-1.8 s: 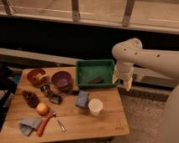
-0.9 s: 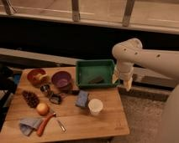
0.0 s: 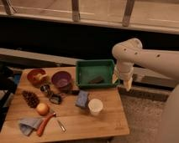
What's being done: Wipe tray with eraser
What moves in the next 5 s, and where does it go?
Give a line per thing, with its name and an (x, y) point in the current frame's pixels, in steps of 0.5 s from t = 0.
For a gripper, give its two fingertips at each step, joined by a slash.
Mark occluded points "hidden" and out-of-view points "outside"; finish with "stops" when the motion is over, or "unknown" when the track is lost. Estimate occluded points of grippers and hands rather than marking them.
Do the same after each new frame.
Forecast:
robot's right gripper: (116, 82)/(132, 90) (115, 80)/(131, 88) (106, 73)/(121, 81) (105, 72)/(120, 80) (101, 71)/(115, 79) (95, 69)/(108, 77) (93, 68)/(106, 76) (94, 69)/(106, 77) (92, 70)/(104, 77) (91, 72)/(103, 79) (91, 76)/(103, 82)

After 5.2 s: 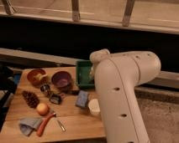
dark eraser: (96, 80) (96, 80) (95, 80) (91, 78) (90, 77) (89, 75) (92, 72) (87, 69) (85, 69) (86, 69) (86, 71)
robot's right gripper: (92, 77)/(103, 83) (93, 79)/(102, 84) (95, 80)/(97, 81) (93, 78)/(94, 78) (91, 75)/(91, 75) (89, 73)/(90, 74) (95, 71)/(96, 72) (89, 66)/(90, 67) (86, 73)/(87, 74) (90, 72)/(91, 73) (88, 67)/(89, 67)

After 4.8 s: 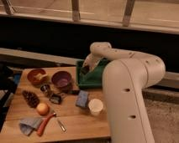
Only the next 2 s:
dark eraser: (86, 69) (87, 73) (87, 77) (90, 73) (88, 72)
robot's right gripper: (89, 68)/(90, 68) (87, 70)/(88, 70) (88, 76)/(89, 76) (94, 71)/(95, 71) (90, 69)/(91, 70)

